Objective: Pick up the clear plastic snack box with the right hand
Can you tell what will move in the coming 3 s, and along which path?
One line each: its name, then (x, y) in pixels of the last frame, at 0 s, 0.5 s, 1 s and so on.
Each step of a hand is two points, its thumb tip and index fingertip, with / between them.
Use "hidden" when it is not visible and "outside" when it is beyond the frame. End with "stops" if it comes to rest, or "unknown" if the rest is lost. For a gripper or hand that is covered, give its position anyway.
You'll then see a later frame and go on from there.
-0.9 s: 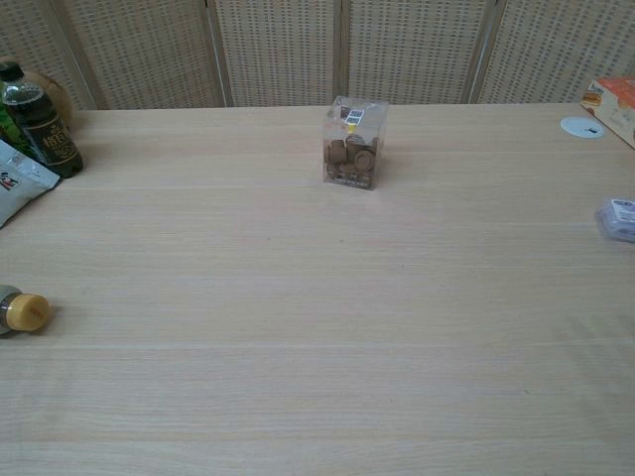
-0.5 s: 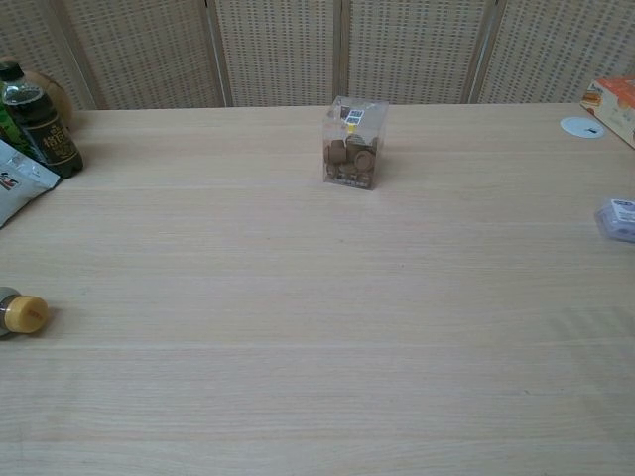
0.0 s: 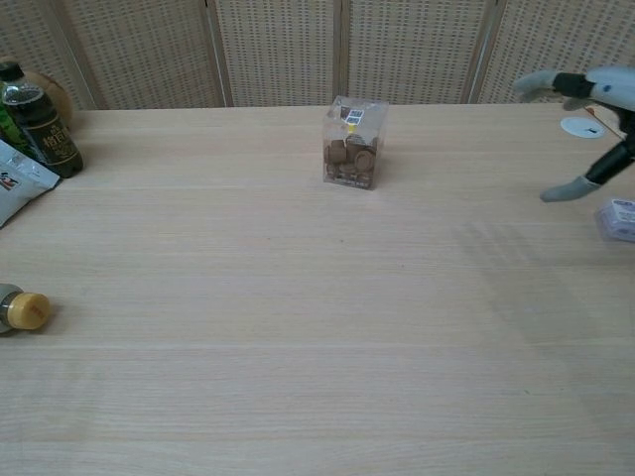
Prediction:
clear plastic snack box: (354, 143) (354, 143) (354, 143) (354, 143) (357, 139) (338, 80) hidden
right robot hand: (543, 196)/(515, 89) (466, 164)/(447, 79) (405, 164)/(392, 88) (373, 163)/(364, 89) (369, 149)/(365, 89) (353, 84)/(351, 36) outside

